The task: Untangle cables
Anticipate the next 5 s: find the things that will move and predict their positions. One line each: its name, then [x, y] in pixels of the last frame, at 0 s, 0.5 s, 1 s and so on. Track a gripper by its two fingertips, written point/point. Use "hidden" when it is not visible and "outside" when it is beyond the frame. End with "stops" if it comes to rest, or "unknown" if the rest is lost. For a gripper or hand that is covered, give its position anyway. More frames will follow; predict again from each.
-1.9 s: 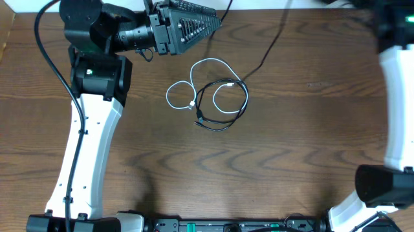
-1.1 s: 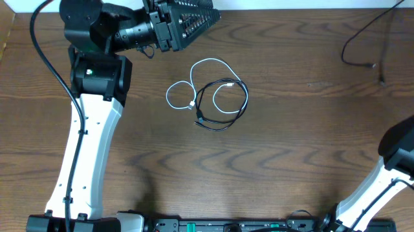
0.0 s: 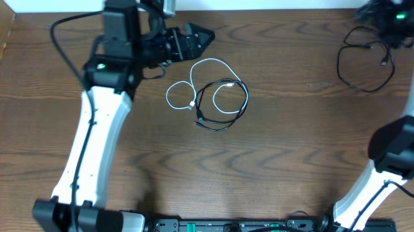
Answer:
coiled black cable: [221, 104] [221, 104] [221, 104] [203, 91] [209, 83] [208, 88] [198, 91] [206, 89] [230, 92] [215, 104] [198, 119]
white cable: [207, 86] [207, 86] [207, 85] [201, 65] [209, 52] [206, 57] [201, 58] [201, 55] [213, 50] [179, 54] [155, 67]
robot's left gripper: [194, 37]/[215, 34] [192, 60]/[217, 67] [200, 64]/[205, 67] [206, 19]/[208, 19] outside outside outside outside outside outside outside
robot's right gripper: [356, 13]/[377, 30] [302, 26]/[330, 35] [298, 39]/[326, 48] [289, 35]/[313, 40] [277, 23]/[297, 16] [255, 37]/[274, 28] [226, 73]/[233, 56] [209, 68]/[209, 68] [233, 81]/[242, 80] [264, 85]/[286, 89] [232, 84]/[249, 81]

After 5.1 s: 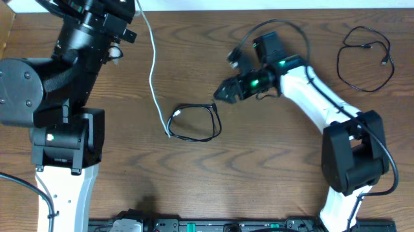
coiled black cable: [194, 122] [189, 112] [206, 108] [237, 102] [275, 98] [313, 93] [300, 92] [253, 92] [243, 92] stops
white cable: [152, 71] [146, 59] [155, 56] [161, 55] [129, 69] [98, 84] [113, 81] [159, 64] [158, 57] [177, 52] [180, 57]
robot's left gripper: outside outside outside outside [116, 50]/[117, 49] [57, 52]/[58, 51] [129, 12]/[130, 12] outside outside outside outside
robot's right gripper: [213, 98]/[228, 91] [176, 116]/[184, 103] [161, 120]/[167, 114] [223, 78]/[223, 78] [305, 65]/[305, 65] [338, 73]/[338, 73] [259, 63]/[262, 63] [231, 55]/[245, 46] [205, 67]/[208, 45] [178, 63]/[182, 37] [177, 51]/[184, 30]

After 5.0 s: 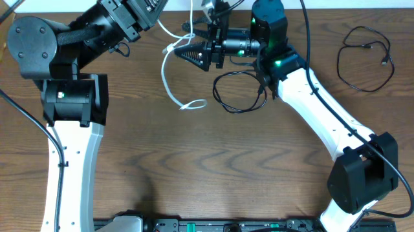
white cable: [180, 57] [187, 52] [199, 54] [248, 57] [334, 76] [389, 101] [402, 115] stops
robot's left gripper: outside outside outside [181, 11]/[191, 10] [183, 18]/[195, 13] [184, 20]/[195, 15] [183, 20]/[195, 16] [174, 39]/[191, 33] [163, 49]/[184, 42] stops
robot's right gripper: [177, 51]/[184, 30] [174, 43]/[176, 37] [195, 50]/[195, 50] [265, 22]/[265, 22] [397, 28]/[397, 28] outside outside [316, 53]/[336, 61] [268, 83]/[276, 85] [260, 91]/[266, 92] [258, 96]/[262, 97]

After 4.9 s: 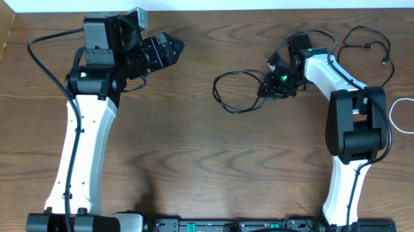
coiled black cable: [243, 92] [252, 75] [289, 67] [344, 66] [399, 64] [409, 78] stops
robot's right gripper: [259, 95]/[264, 96] [258, 97]/[258, 97] outside [362, 26]/[362, 26] outside outside [379, 26]/[402, 43] [325, 63]/[357, 70] [311, 70]/[346, 66] [299, 106]/[337, 90] [298, 132]/[336, 120]

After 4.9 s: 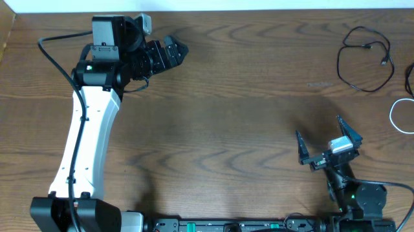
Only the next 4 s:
robot's left gripper: [163, 60]/[188, 49] [163, 60]/[188, 49] [163, 60]/[188, 49] [162, 64]/[188, 53] [126, 92]/[157, 80] [109, 123]/[139, 112] [113, 139]/[140, 128] [110, 137]/[138, 127] [110, 137]/[138, 127]

